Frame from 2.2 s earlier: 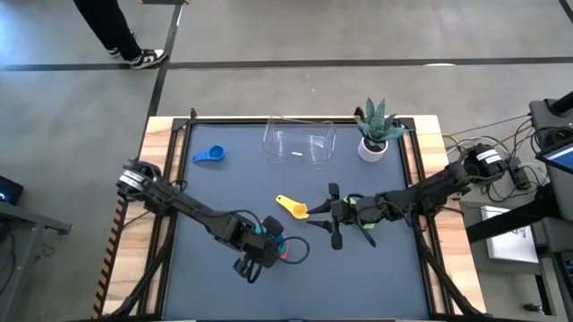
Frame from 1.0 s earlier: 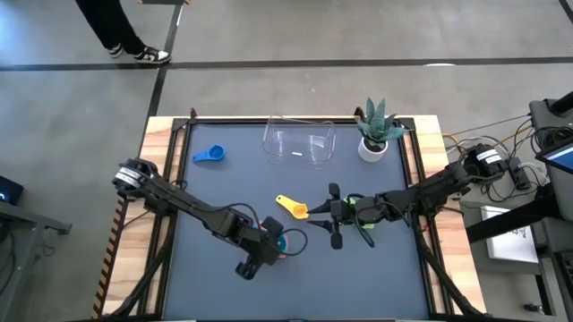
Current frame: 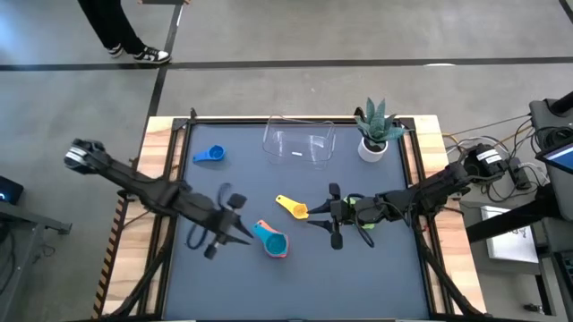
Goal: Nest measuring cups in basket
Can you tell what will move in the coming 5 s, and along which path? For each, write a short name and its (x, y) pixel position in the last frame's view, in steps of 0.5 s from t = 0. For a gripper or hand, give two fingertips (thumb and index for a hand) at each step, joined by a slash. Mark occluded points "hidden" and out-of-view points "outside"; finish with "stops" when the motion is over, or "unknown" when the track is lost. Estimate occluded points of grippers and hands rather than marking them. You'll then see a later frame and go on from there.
green measuring cup: (362, 215) (362, 215) (362, 215) (362, 215) (362, 215) (362, 215) (362, 215) (362, 215) (362, 215) (360, 214) (345, 212)
robot's left gripper: (253, 239)/(251, 243) (241, 220)/(239, 225) (241, 221)/(240, 226) (242, 221)/(241, 226) (242, 221)/(241, 226) (242, 221)/(241, 226) (244, 215)/(243, 219) stops
robot's right gripper: (307, 221)/(307, 213) (307, 213)/(308, 206) (337, 203)/(340, 197) (352, 213)/(356, 208) (355, 219)/(359, 214) (353, 218)/(357, 213) (356, 223)/(359, 217) (356, 224)/(359, 218) (354, 228)/(358, 223) (357, 227)/(359, 225) (348, 225)/(348, 225)

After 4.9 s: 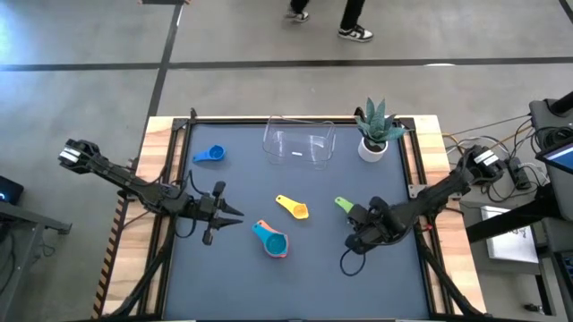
green measuring cup: (355, 213) (314, 212) (284, 222) (269, 236) stops
robot's left gripper: (244, 216)/(243, 221) (240, 214)/(239, 218) (235, 211)/(234, 215) (233, 210)/(232, 214) (233, 210)/(232, 214) (233, 211)/(233, 215) (239, 219)/(238, 223) (251, 225)/(250, 229) (264, 234)/(262, 244) (258, 228)/(254, 241) (261, 230)/(257, 243)
robot's right gripper: (353, 225)/(353, 225) (314, 230)/(314, 230) (290, 233)/(290, 233) (274, 250)/(274, 250) (273, 249)/(273, 248) (277, 247)/(277, 239) (279, 243)/(280, 236) (294, 233)/(295, 227) (304, 228)/(304, 222) stops

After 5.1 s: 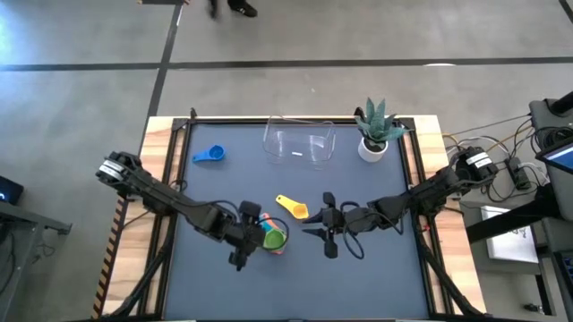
robot's left gripper: (261, 231)/(258, 244) (258, 235)/(256, 249) (259, 233)/(257, 247) (259, 237)/(257, 250) (259, 234)/(257, 247) (256, 224)/(255, 237) (259, 215)/(257, 227) (261, 211)/(259, 223) (256, 212)/(254, 226) (245, 205)/(246, 219) (227, 181)/(231, 193)

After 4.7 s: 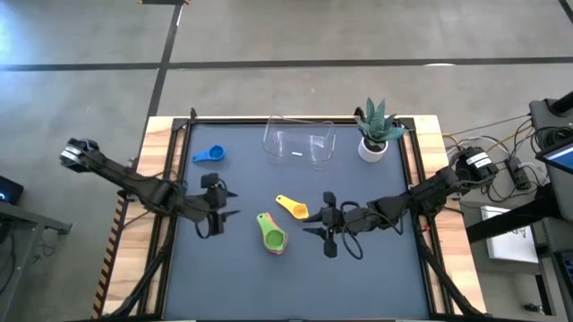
blue measuring cup: (211, 154) (211, 154) (211, 154) hidden (207, 158) (210, 164) (227, 196) (251, 223) (264, 232) (269, 233) (270, 232)
robot's left gripper: (238, 197)/(240, 210) (223, 170)/(228, 182) (217, 156)/(224, 165) (216, 154)/(223, 163) (214, 156)/(218, 161) (225, 164)/(226, 164) (237, 201)/(237, 201) (256, 238)/(256, 238) (270, 246)/(270, 246) (270, 245)/(269, 247) (268, 231)/(264, 237)

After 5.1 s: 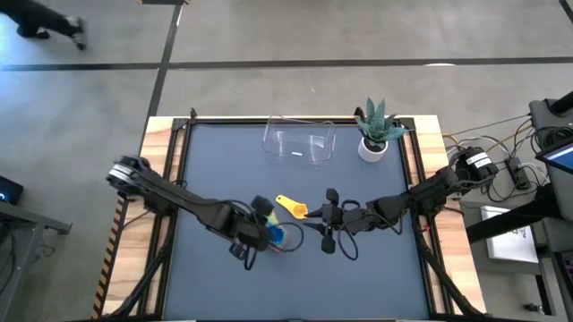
robot's left gripper: (266, 227)/(262, 233) (262, 221)/(260, 228) (255, 213)/(254, 219) (256, 214)/(255, 221) (259, 215)/(258, 221) (262, 212)/(262, 219) (262, 210)/(262, 217) (262, 210)/(262, 216) (263, 210)/(263, 216) (263, 210)/(263, 216) (257, 212)/(256, 219)
robot's right gripper: (303, 223)/(304, 217) (303, 222)/(304, 217) (301, 219)/(302, 214) (296, 217)/(297, 212) (296, 220)/(297, 214) (302, 220)/(303, 215) (302, 224)/(303, 218) (295, 222)/(296, 216) (295, 219)/(296, 214) (297, 216)/(297, 215) (288, 223)/(288, 223)

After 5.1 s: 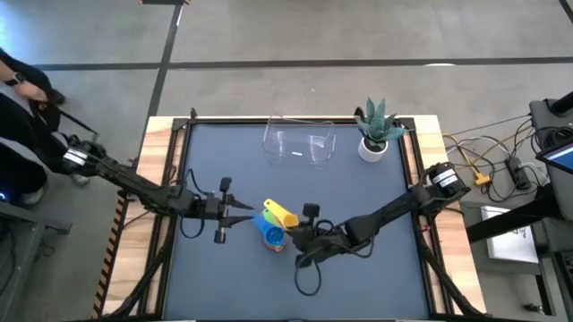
yellow measuring cup: (283, 216) (271, 228) (270, 232) (270, 236) (269, 240) (269, 241) (269, 241) (269, 241) (269, 240) (268, 236) (268, 232)
human hand: (47, 98)/(43, 106) (29, 98)/(25, 106) (36, 107)/(32, 115) (44, 116)/(40, 124) (41, 122)/(36, 130) (17, 128)/(14, 136) (10, 124)/(7, 132) (5, 124)/(4, 132) outside outside outside
robot's left gripper: (255, 210)/(254, 217) (249, 205)/(249, 211) (248, 204)/(247, 210) (249, 205)/(248, 211) (250, 206)/(249, 212) (256, 209)/(255, 215) (268, 230)/(268, 235) (271, 247)/(271, 251) (264, 263)/(263, 267) (252, 247)/(252, 249) (253, 222)/(253, 224)
robot's right gripper: (285, 228)/(285, 228) (275, 242)/(275, 242) (274, 242)/(274, 241) (273, 244)/(273, 242) (273, 247)/(273, 238) (283, 236)/(284, 229) (297, 231)/(298, 226) stops

